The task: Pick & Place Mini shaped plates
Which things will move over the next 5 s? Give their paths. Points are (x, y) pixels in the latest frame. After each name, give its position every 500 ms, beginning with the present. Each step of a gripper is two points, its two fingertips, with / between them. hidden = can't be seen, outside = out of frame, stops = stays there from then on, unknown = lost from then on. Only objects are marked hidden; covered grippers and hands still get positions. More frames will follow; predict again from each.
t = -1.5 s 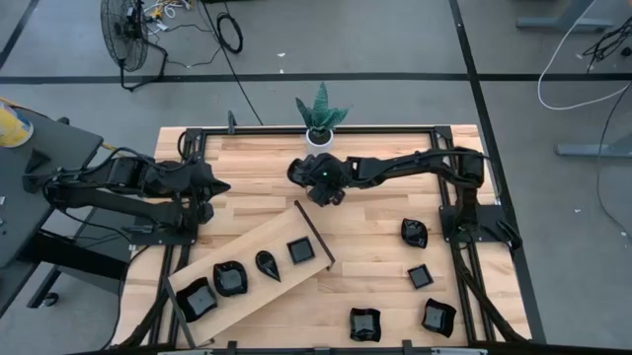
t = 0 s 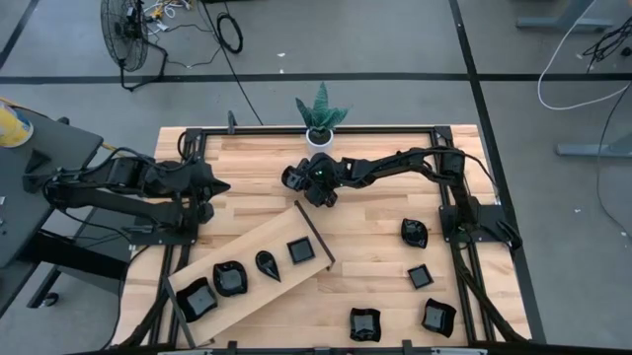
robot's left gripper: (231, 186)/(231, 188) (230, 187)/(231, 188) (230, 187)/(230, 188) (230, 187)/(231, 188) (230, 187)/(231, 188) (252, 186)/(252, 188) (269, 188)/(269, 194) (271, 183)/(265, 196) (281, 177)/(275, 189) (288, 185)/(280, 195) (288, 187)/(280, 196)
robot's right gripper: (300, 188)/(300, 187) (301, 189)/(299, 188) (301, 190)/(295, 183) (300, 193)/(294, 180) (304, 189)/(299, 174) (322, 179)/(323, 163) (335, 164)/(339, 147) (340, 160)/(345, 145) stops

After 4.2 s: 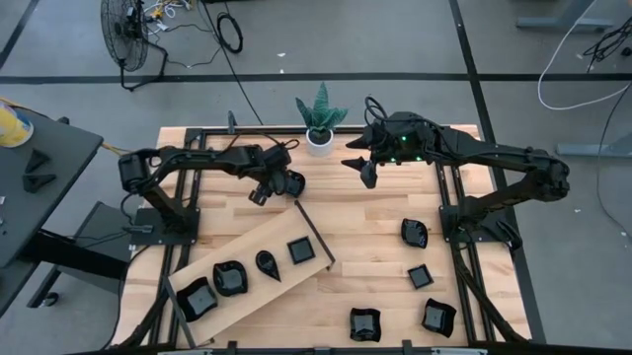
black leaf-shaped dish: (292, 183) (292, 183) (292, 183) (291, 184) (289, 182) (282, 185) (274, 190) (261, 206) (241, 241) (229, 265) (230, 275)
robot's left gripper: (285, 178)/(278, 189) (288, 186)/(280, 196) (287, 190)/(282, 196) (285, 193)/(284, 193) (282, 189)/(282, 189) (275, 180)/(275, 180) (263, 190)/(263, 190) (250, 215)/(250, 215) (216, 258)/(216, 258) (215, 279)/(215, 279) (220, 291)/(220, 291)

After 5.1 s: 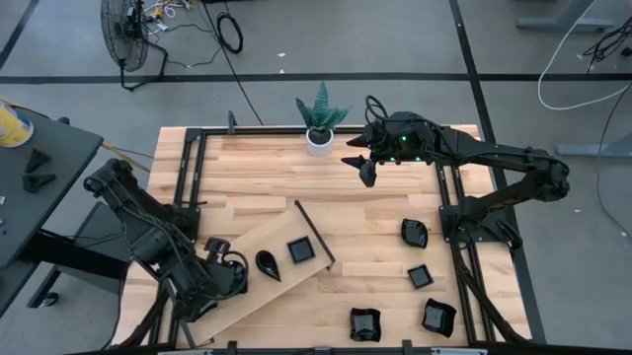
robot's left gripper: (220, 290)/(220, 291) (221, 285)/(217, 294) (232, 243)/(229, 256) (261, 212)/(260, 222) (276, 211)/(275, 221) (272, 206)/(271, 215) (261, 194)/(261, 203) stops
robot's right gripper: (342, 159)/(347, 144) (342, 160)/(347, 145) (348, 167)/(353, 152) (373, 192)/(377, 177) (392, 206)/(398, 193) (404, 223)/(410, 210) (413, 229)/(417, 215) (401, 225)/(406, 213) (410, 228)/(417, 216) (413, 228)/(415, 223) (413, 228)/(413, 228)

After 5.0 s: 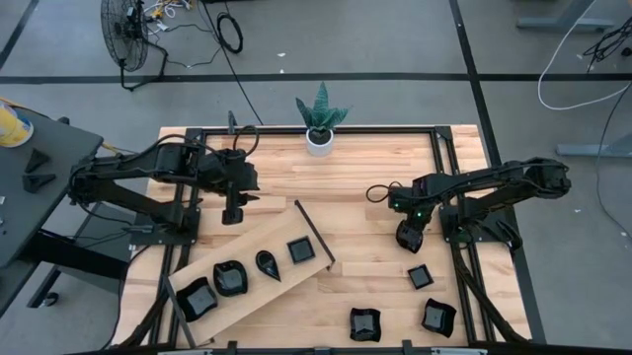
black leaf-shaped dish: (409, 237) (376, 220) (340, 193) (308, 179) (288, 169) (283, 182) (284, 184) stops
robot's left gripper: (259, 190)/(259, 198) (259, 189)/(259, 198) (259, 190)/(259, 198) (259, 190)/(259, 198) (259, 190)/(258, 198) (259, 190)/(258, 198) (259, 190)/(258, 198) (258, 190)/(258, 198) (245, 183)/(244, 192) (245, 184)/(246, 192) (248, 181)/(249, 189)
robot's right gripper: (413, 228)/(413, 228) (390, 217)/(390, 217) (348, 188)/(348, 188) (322, 183)/(322, 183) (298, 173)/(298, 173) (294, 184)/(294, 184) (295, 186)/(295, 186) (293, 189)/(297, 189) (285, 185)/(290, 184) (321, 175)/(322, 172) (349, 181)/(349, 179)

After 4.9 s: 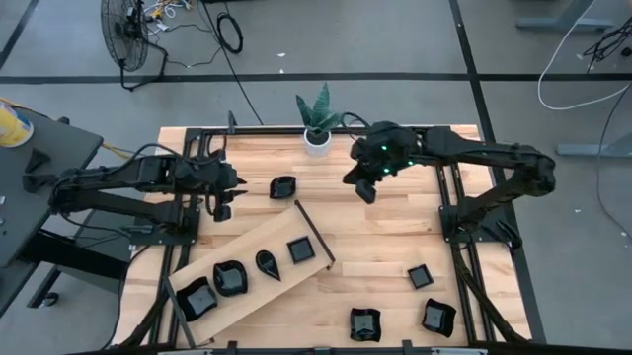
black leaf-shaped dish: (282, 187) (282, 187) (282, 187) (282, 187) (282, 187) (282, 187) (282, 187) (284, 188) (280, 183) (276, 180) (266, 198)
robot's left gripper: (247, 183)/(248, 191) (250, 177)/(250, 185) (255, 174)/(263, 181) (263, 173)/(274, 179) (267, 177)/(278, 182) (273, 182)/(283, 186) (275, 183)/(281, 186) (277, 185)/(279, 186) (276, 184)/(276, 184) (270, 173)/(270, 173) (267, 189)/(267, 189)

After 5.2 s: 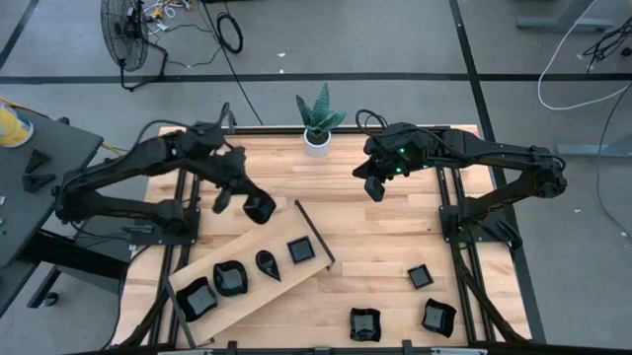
black leaf-shaped dish: (260, 207) (237, 232) (234, 249) (232, 266) (230, 276) stops
robot's left gripper: (260, 192)/(260, 192) (242, 216)/(242, 216) (239, 249)/(238, 249) (239, 261)/(239, 262) (240, 260)/(237, 263) (239, 256)/(235, 262) (262, 215)/(258, 223) (272, 196)/(270, 203) (269, 195)/(267, 203) stops
robot's right gripper: (353, 175)/(354, 173) (353, 175)/(354, 173) (353, 175)/(354, 173) (353, 175)/(354, 173) (353, 175)/(354, 173) (353, 175)/(354, 173) (362, 183)/(362, 181) (372, 208)/(373, 206) (397, 246)/(397, 238) (415, 273)/(411, 259) (420, 278)/(415, 265)

